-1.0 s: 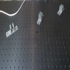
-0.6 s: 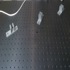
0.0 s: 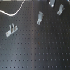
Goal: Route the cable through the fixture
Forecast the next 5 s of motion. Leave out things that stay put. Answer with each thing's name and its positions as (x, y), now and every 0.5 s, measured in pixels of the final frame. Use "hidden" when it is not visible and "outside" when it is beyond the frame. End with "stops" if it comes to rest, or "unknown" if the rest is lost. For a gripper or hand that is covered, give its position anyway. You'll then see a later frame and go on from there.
white cable: (14, 14) (17, 13) (16, 13) (16, 13) (18, 11) (18, 11) (18, 11) (18, 11) (18, 11) (19, 9) (21, 6)

